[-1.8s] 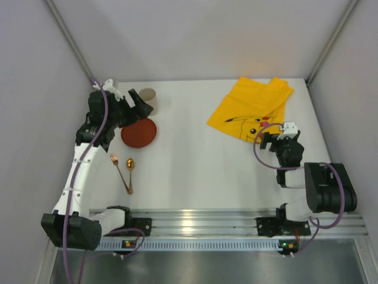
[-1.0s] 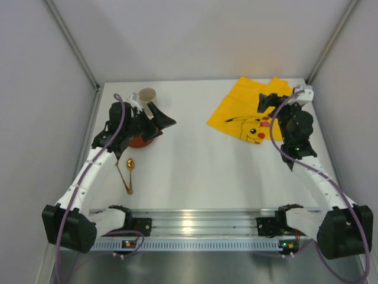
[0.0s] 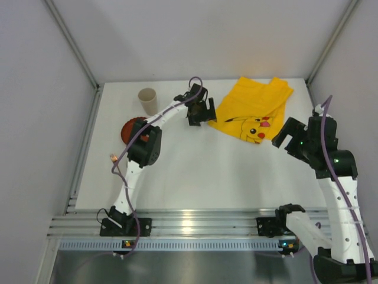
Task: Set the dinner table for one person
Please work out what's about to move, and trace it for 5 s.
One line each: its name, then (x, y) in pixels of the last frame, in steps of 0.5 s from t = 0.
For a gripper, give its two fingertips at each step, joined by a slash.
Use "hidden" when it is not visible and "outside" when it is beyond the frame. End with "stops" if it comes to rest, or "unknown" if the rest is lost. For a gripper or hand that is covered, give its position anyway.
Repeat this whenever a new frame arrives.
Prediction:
yellow Pikachu placemat: (253, 109) (254, 109) (250, 112) (235, 120) (228, 126) (227, 130) (226, 133) (225, 145) (225, 154) stops
robot's left gripper: (201, 125)/(216, 121) (215, 123)/(225, 120) (218, 122)/(218, 122) (200, 128)/(200, 128) (194, 146)/(194, 146) (193, 146)/(193, 146) (170, 152)/(170, 152) (169, 171)/(169, 171) (174, 182)/(185, 174) (174, 148)/(186, 140) (185, 136)/(195, 132)
robot's right gripper: (274, 139)/(295, 151) (272, 140)/(294, 151) (272, 145)/(294, 155) (258, 144)/(276, 154) (248, 147)/(262, 156) (254, 149)/(254, 150) (285, 158)/(285, 158) (290, 169)/(290, 169) (275, 181)/(275, 182) (289, 153)/(303, 167) (273, 138)/(282, 149)

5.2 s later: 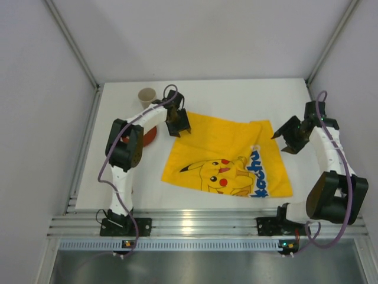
yellow Pikachu placemat: (226, 156) (226, 156) (224, 155) (213, 154) (213, 156) stops
beige cup: (148, 101) (148, 101) (146, 102) (136, 105) (126, 110) (126, 113) (128, 115) (128, 114) (125, 103) (126, 95) (124, 93)
robot's left gripper: (179, 136)/(189, 132) (177, 127)/(186, 125) (186, 125)/(186, 125) (160, 126)/(160, 126) (156, 137)/(156, 137) (145, 118)/(159, 112) (106, 118)/(120, 107) (114, 122)/(126, 113) (117, 116)/(125, 110) (119, 114)/(127, 106) (100, 105)/(108, 96)
robot's right gripper: (273, 139)/(282, 149) (272, 144)/(283, 155) (271, 148)/(282, 158) (267, 152)/(277, 162) (265, 150)/(274, 160) (262, 145)/(273, 156) (251, 150)/(267, 162) (251, 164)/(267, 175) (252, 167)/(269, 178) (252, 169)/(270, 180) (252, 170)/(270, 181)

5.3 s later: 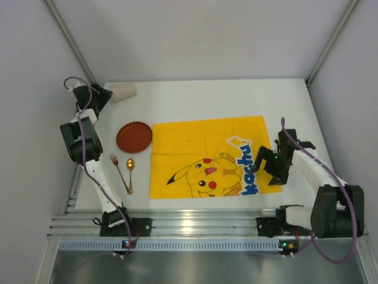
beige cup: (123, 92) (123, 91) (127, 93) (137, 97) (168, 98) (213, 107) (233, 127) (235, 132) (238, 132) stops
robot's left gripper: (105, 101)/(111, 92) (108, 89)/(111, 80) (118, 92)/(120, 85) (127, 91)/(127, 91) (162, 98)/(162, 98) (228, 103)/(228, 103) (232, 125)/(232, 125) (239, 130)/(244, 133) (242, 129)/(250, 132) (136, 118)/(155, 109) (113, 150)/(128, 138)
robot's right gripper: (250, 174)/(268, 183) (248, 178)/(267, 187) (248, 177)/(267, 186) (247, 177)/(266, 185) (247, 170)/(266, 179) (260, 162)/(282, 171) (262, 171)/(285, 180) (260, 174)/(283, 180) (260, 174)/(283, 180) (261, 167)/(284, 174) (259, 168)/(281, 174)

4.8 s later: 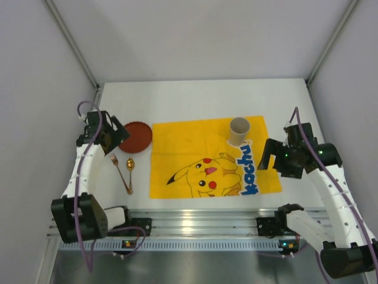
red plate: (134, 137) (134, 137) (136, 133) (139, 123) (179, 132) (211, 151) (212, 159) stops
robot's left gripper: (111, 149)/(127, 136) (119, 150)/(130, 140) (127, 145)/(127, 145) (123, 133)/(123, 133) (172, 132)/(172, 132) (197, 156)/(197, 156) (189, 161)/(192, 160) (173, 151)/(188, 147) (127, 169)/(140, 159) (123, 176)/(135, 167) (130, 169)/(136, 166)

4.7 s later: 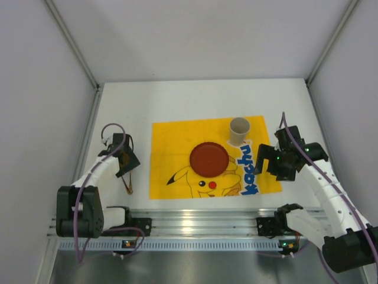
gold spoon: (131, 175) (133, 170) (137, 161) (138, 159) (137, 158) (146, 142) (177, 129) (221, 124) (235, 133) (240, 148) (239, 165)
robot's left gripper: (124, 173)/(135, 166) (132, 166)/(134, 165) (138, 155)/(138, 155) (136, 156)/(141, 155) (136, 156)/(138, 156) (138, 150)/(138, 150) (180, 129)/(180, 129) (226, 121)/(226, 121) (231, 120)/(231, 120) (205, 124)/(223, 118) (161, 120)/(178, 112)
robot's right gripper: (254, 173)/(276, 178) (254, 173)/(276, 179) (255, 173)/(277, 179) (255, 173)/(278, 178) (256, 173)/(278, 178) (255, 167)/(278, 173) (232, 138)/(250, 141) (214, 140)/(231, 140) (228, 139)/(228, 139) (237, 163)/(237, 163) (235, 178)/(235, 178)

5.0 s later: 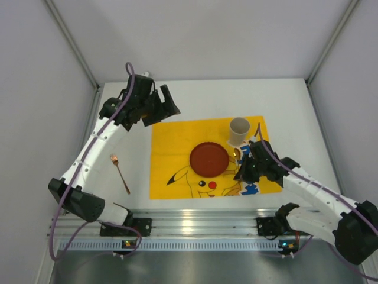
copper fork: (120, 173) (120, 173) (120, 173) (120, 173) (120, 173) (121, 171) (125, 166) (128, 158) (142, 148) (170, 152) (175, 167)
robot's left gripper: (161, 120)/(178, 112) (155, 129)/(173, 122) (152, 133)/(170, 127) (123, 149)/(141, 141) (110, 167)/(127, 158) (117, 167)/(126, 162) (121, 160)/(122, 160) (122, 156)/(122, 156) (140, 133)/(140, 133) (170, 142)/(171, 142) (174, 157)/(175, 156)
robot's right gripper: (235, 178)/(235, 178) (235, 175)/(235, 175) (241, 176)/(246, 178) (246, 164)/(259, 168) (251, 165)/(267, 169) (252, 169)/(270, 172) (254, 169)/(272, 172) (256, 167)/(274, 170) (254, 164)/(272, 167) (251, 167)/(268, 169) (241, 172)/(241, 172)

